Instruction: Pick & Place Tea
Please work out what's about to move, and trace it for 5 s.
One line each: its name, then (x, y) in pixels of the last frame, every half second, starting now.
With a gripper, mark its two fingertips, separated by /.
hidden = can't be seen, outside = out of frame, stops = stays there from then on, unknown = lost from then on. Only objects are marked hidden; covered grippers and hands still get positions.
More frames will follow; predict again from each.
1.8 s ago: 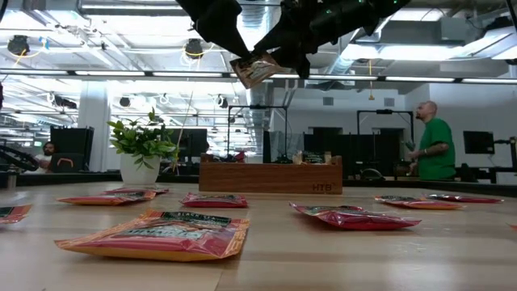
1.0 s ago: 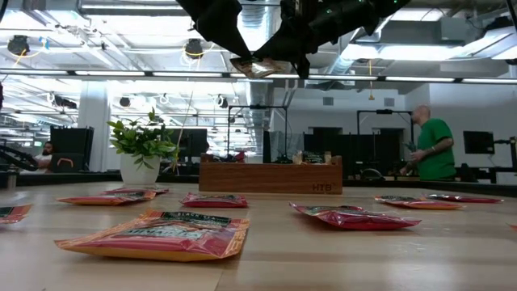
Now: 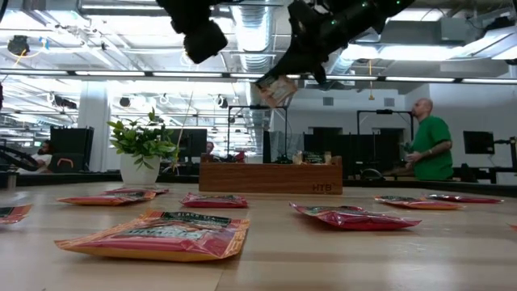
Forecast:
beige tea packet: (277, 91) (298, 88) (305, 97) (309, 110) (308, 138) (311, 146) (311, 147) (311, 150) (311, 155) (310, 160) (310, 161)
robot's left gripper: (215, 53)/(215, 53) (159, 76)/(159, 76) (127, 76)/(127, 76) (118, 56)/(118, 56) (113, 56)/(113, 56) (113, 56)/(113, 56) (113, 56)/(113, 56) (116, 54)/(116, 54) stops
robot's right gripper: (272, 72)/(272, 72) (290, 67)/(290, 67) (318, 63)/(318, 63) (320, 76)/(320, 76) (310, 119)/(310, 119) (313, 128)/(313, 128) (313, 128)/(313, 128) (312, 127)/(315, 130) (310, 123)/(313, 127) (304, 127)/(307, 128) (310, 137)/(312, 138)

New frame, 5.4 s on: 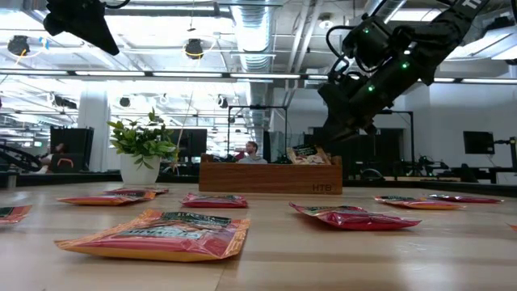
robot's left gripper: (117, 54)/(117, 54) (118, 53)/(118, 53) (119, 52)/(119, 52) (119, 52)/(119, 52) (120, 52)/(120, 52) (123, 50)/(123, 50) (126, 48)/(126, 48) stops
robot's right gripper: (315, 144)/(317, 145) (308, 140)/(310, 140) (312, 147)/(313, 147) (316, 150)/(317, 150) (324, 142)/(324, 142) (306, 149)/(306, 149) (299, 152)/(299, 152) (280, 153)/(281, 154) (284, 150)/(284, 150) (288, 151)/(288, 151) (289, 145)/(290, 145)

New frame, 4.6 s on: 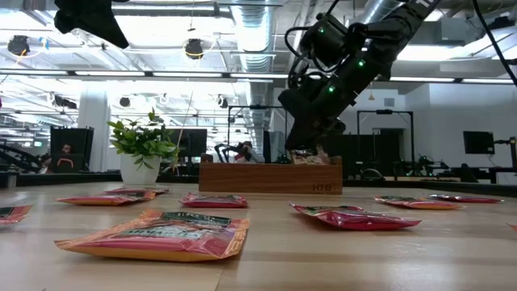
robot's left gripper: (127, 47)/(127, 47) (127, 47)/(127, 47) (129, 45)/(129, 45) (129, 49)/(129, 49) (129, 69)/(129, 69) (129, 90)/(129, 90) (129, 92)/(129, 92) (129, 92)/(129, 92) (126, 94)/(126, 94) (142, 126)/(142, 126) (157, 135)/(157, 135)
robot's right gripper: (285, 148)/(286, 148) (289, 137)/(290, 137) (298, 123)/(298, 123) (345, 89)/(346, 89) (403, 68)/(403, 69) (457, 70)/(457, 70) (463, 95)/(463, 95) (442, 102)/(442, 102) (429, 100)/(429, 100) (424, 97)/(424, 98) (423, 97)/(423, 97)

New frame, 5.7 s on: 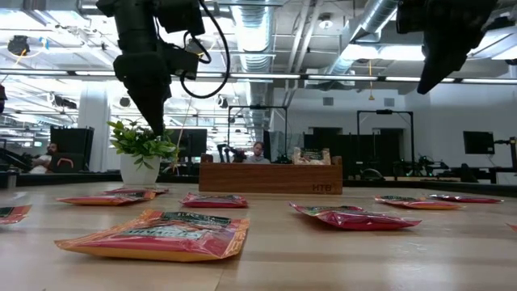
red tea packet: (137, 192) (137, 192) (137, 192) (137, 192) (139, 192) (141, 192) (132, 192) (125, 192) (125, 192) (128, 185) (142, 154)
robot's left gripper: (160, 135)/(160, 135) (159, 135)/(159, 135) (143, 159)/(140, 158) (151, 166)/(149, 165) (137, 198)/(134, 197) (133, 198)/(133, 198) (137, 178)/(137, 178) (138, 175)/(135, 174) (135, 193)/(129, 193) (131, 199)/(128, 200) (127, 178)/(127, 178)

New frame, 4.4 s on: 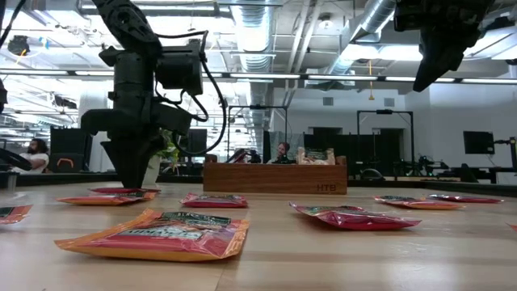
red tea packet: (125, 191) (140, 160) (167, 121) (235, 64) (253, 67) (264, 62) (270, 61) (271, 62) (271, 63) (276, 72) (273, 98)
robot's left gripper: (132, 199)/(128, 200) (126, 189)/(126, 189) (169, 117)/(169, 117) (232, 66)/(232, 66) (253, 59)/(253, 59) (261, 55)/(261, 55) (263, 53)/(263, 53) (263, 53)/(263, 53) (263, 52)/(263, 53) (257, 53)/(261, 57) (221, 69)/(225, 75)
robot's right gripper: (416, 91)/(416, 92) (416, 91)/(416, 92) (359, 47)/(359, 49) (282, 22)/(283, 38) (273, 43)/(277, 58) (270, 39)/(274, 54) (271, 43)/(274, 52) (272, 48)/(273, 48) (273, 50)/(273, 50) (274, 53)/(274, 53) (274, 75)/(274, 75)

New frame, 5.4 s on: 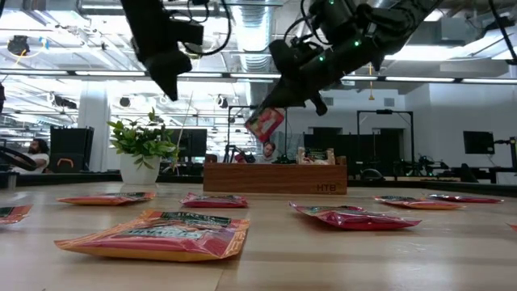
red tea packet: (264, 124) (276, 116) (279, 116) (277, 130) (274, 144) (272, 149) (270, 152) (267, 154) (274, 161) (282, 167) (282, 167)
robot's left gripper: (171, 94)/(174, 100) (132, 102)/(137, 106) (149, 95)/(154, 96) (152, 94)/(156, 96) (153, 93)/(158, 95) (156, 92)/(161, 94) (156, 93)/(161, 94) (158, 92)/(163, 93) stops
robot's right gripper: (263, 104)/(263, 104) (285, 94)/(285, 94) (285, 112)/(285, 112) (280, 123)/(280, 123) (278, 128)/(278, 128) (278, 127)/(278, 127) (270, 135)/(270, 135) (271, 136)/(271, 136) (271, 137)/(272, 138) (268, 134)/(273, 137) (267, 130)/(269, 131)

